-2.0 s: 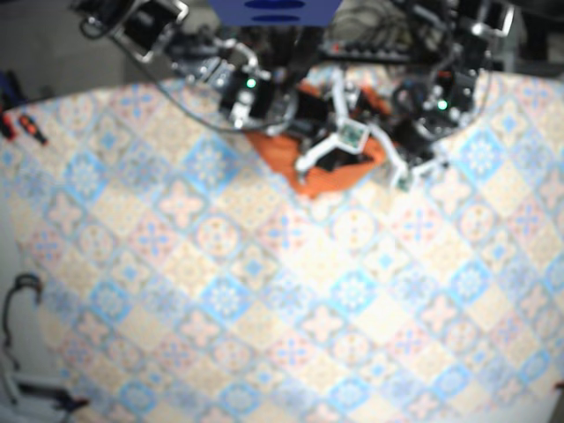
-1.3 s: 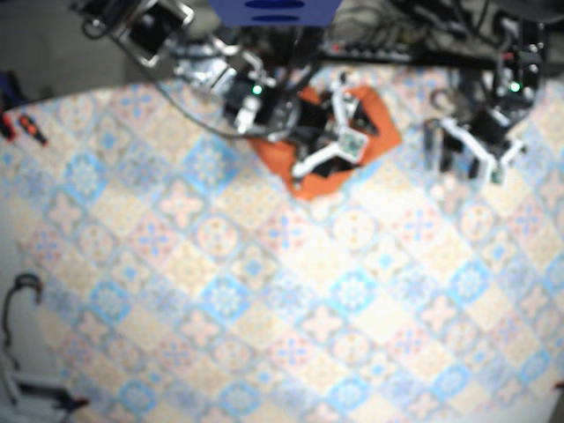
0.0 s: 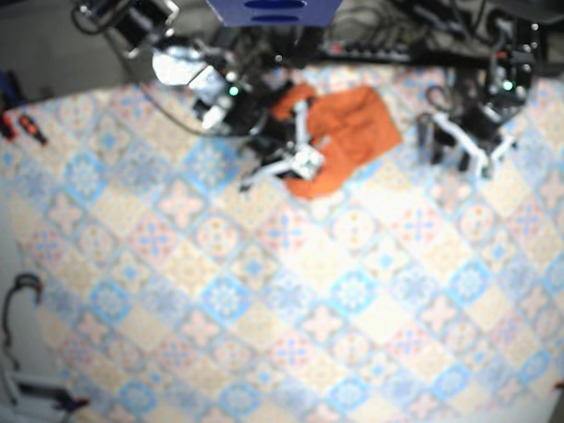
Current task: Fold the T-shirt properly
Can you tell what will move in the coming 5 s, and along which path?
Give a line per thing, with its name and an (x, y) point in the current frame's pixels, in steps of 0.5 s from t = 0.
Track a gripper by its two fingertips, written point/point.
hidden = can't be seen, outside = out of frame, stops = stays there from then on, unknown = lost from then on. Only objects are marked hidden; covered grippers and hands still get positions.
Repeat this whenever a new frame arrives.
robot's left gripper: (457, 161)/(433, 154) (457, 161)/(433, 154) (451, 163)/(427, 155) (452, 162)/(429, 154) (422, 139)/(400, 124) (427, 122)/(417, 113) (408, 119)/(407, 119) (400, 143)/(400, 143) (392, 180)/(392, 179) (394, 162)/(393, 161) (418, 121)/(417, 121)
robot's right gripper: (308, 168)/(305, 172) (299, 129)/(296, 133) (323, 127)/(321, 131) (344, 131)/(342, 135) (280, 193)/(277, 197) (271, 186)/(268, 190) (272, 181)/(269, 185) (272, 178)/(269, 182) (272, 169)/(269, 173) (246, 180)/(242, 184) (269, 187)/(265, 191)

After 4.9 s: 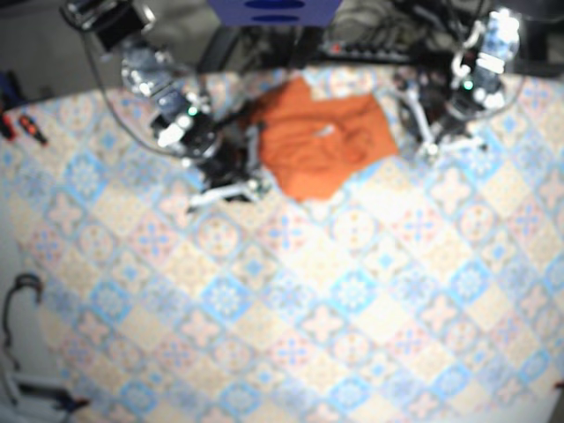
orange T-shirt: (316, 139) (313, 140) (310, 142) (308, 143) (308, 144) (308, 146) (308, 147) (310, 148) (316, 152) (324, 158) (333, 166)
robot's left gripper: (426, 134)/(425, 133) (386, 104)/(385, 103) (383, 103)/(383, 102) (380, 137)/(380, 137) (398, 179)/(398, 179) (421, 165)/(420, 165) (407, 119)/(407, 119) (374, 118)/(374, 117) (387, 153)/(387, 153) (396, 186)/(396, 186) (382, 195)/(382, 195)
robot's right gripper: (256, 191)/(252, 194) (282, 187)/(279, 191) (287, 183)/(285, 187) (279, 180)/(276, 182) (234, 167)/(232, 170) (221, 166)/(218, 168) (233, 202)/(230, 204) (258, 198)/(255, 201) (266, 173)/(264, 175) (262, 148)/(259, 151) (282, 140)/(281, 143)

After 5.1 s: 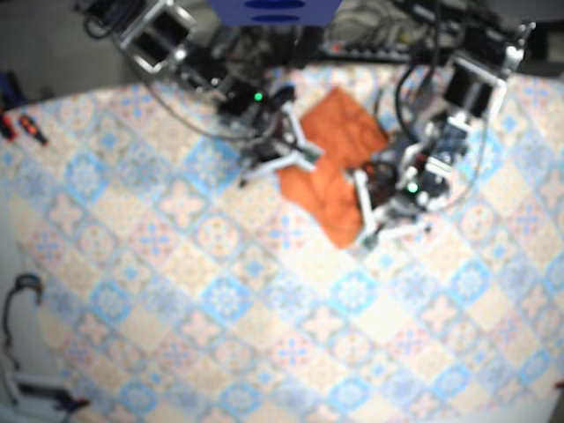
orange T-shirt: (335, 168) (340, 178) (343, 182) (349, 177) stops
robot's left gripper: (377, 203)/(377, 203) (348, 219)/(347, 218) (358, 202)/(358, 202) (369, 206)/(369, 206) (374, 207)/(374, 206) (442, 176)/(442, 176) (485, 108)/(484, 108) (469, 38)/(469, 38) outside (432, 17)/(432, 17) (408, 41)/(407, 41)
robot's right gripper: (282, 141)/(281, 144) (301, 141)/(300, 144) (301, 140)/(299, 143) (271, 159)/(269, 162) (240, 179)/(237, 182) (166, 152)/(162, 154) (120, 69)/(117, 70) outside outside outside outside

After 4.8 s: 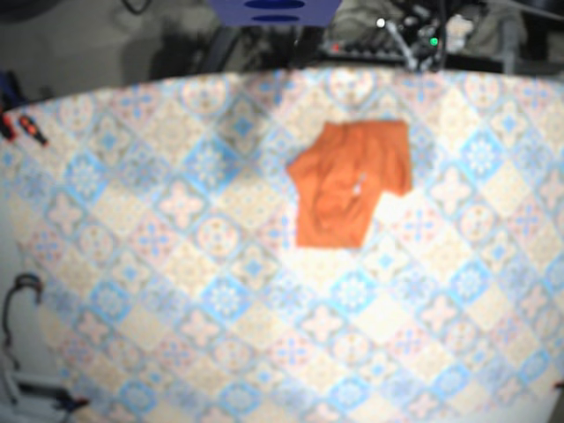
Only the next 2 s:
robot's left gripper: (408, 33)/(408, 33) (381, 53)/(380, 53) (345, 41)/(345, 41) (346, 41)/(346, 41) (336, 44)/(336, 44)
robot's right gripper: outside outside outside outside (231, 18)/(228, 18)

